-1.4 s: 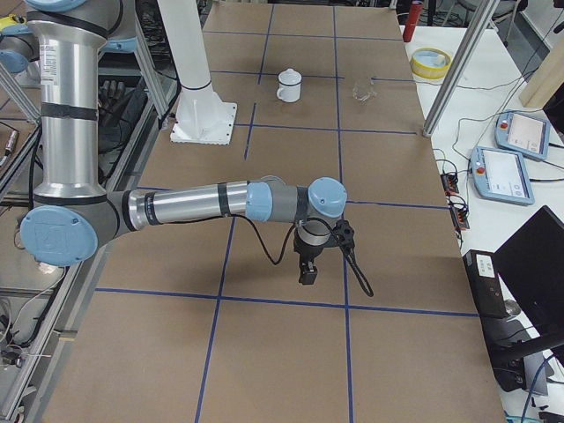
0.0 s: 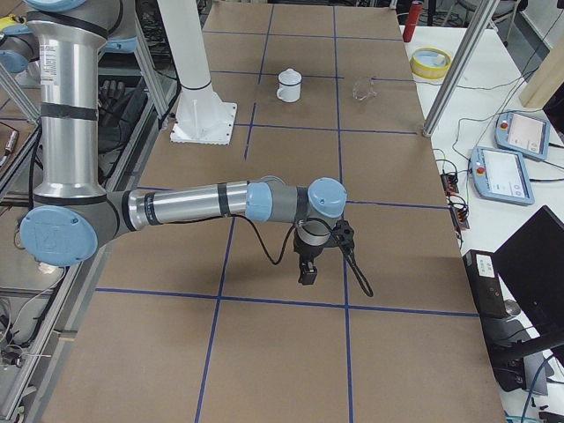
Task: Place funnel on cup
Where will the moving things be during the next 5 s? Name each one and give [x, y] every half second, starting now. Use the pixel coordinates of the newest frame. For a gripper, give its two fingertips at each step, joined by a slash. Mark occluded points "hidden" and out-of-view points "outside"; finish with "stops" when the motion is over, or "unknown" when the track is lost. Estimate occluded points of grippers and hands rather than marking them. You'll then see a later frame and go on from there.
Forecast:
white cup lid with knob: [290, 77] [290, 77] [290, 77] [290, 77] [290, 77] [290, 77] [290, 77] [290, 77] [289, 69] [289, 53] [288, 37]
right gripper: outside outside [318, 34]/[318, 31] [312, 45]/[312, 41] [303, 59]/[303, 55] [294, 72]/[294, 68] [293, 74]/[293, 70] [291, 75]/[291, 71] [290, 66]/[290, 63] [289, 50]/[289, 47] [288, 33]/[288, 31]

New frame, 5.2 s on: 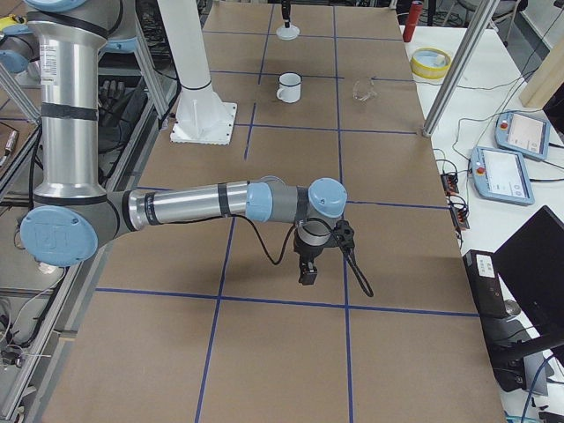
white cup lid with knob: [287, 32] [286, 49] [284, 64] [281, 73] [280, 77] stops
right gripper: [287, 27]/[287, 25] [286, 46]/[286, 43] [284, 61]/[284, 58] [283, 69]/[283, 67] [282, 74]/[282, 71] [298, 69]/[298, 65] [321, 61]/[321, 58] [338, 59]/[339, 56] [350, 71]/[352, 67] [362, 82]/[365, 79] [369, 81]/[372, 78]

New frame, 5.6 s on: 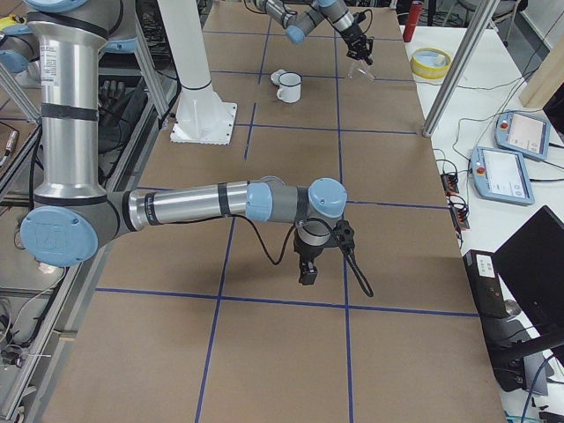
clear funnel: [360, 69] [331, 62] [303, 56] [293, 66] [286, 74] [287, 76] [288, 78] stops
right gripper: [369, 65]/[371, 63] [340, 63]/[341, 59] [311, 60]/[312, 56] [300, 69]/[301, 66] [292, 78]/[293, 74] [292, 82]/[293, 78] [292, 86]/[293, 82] [295, 84]/[296, 79] outside outside outside

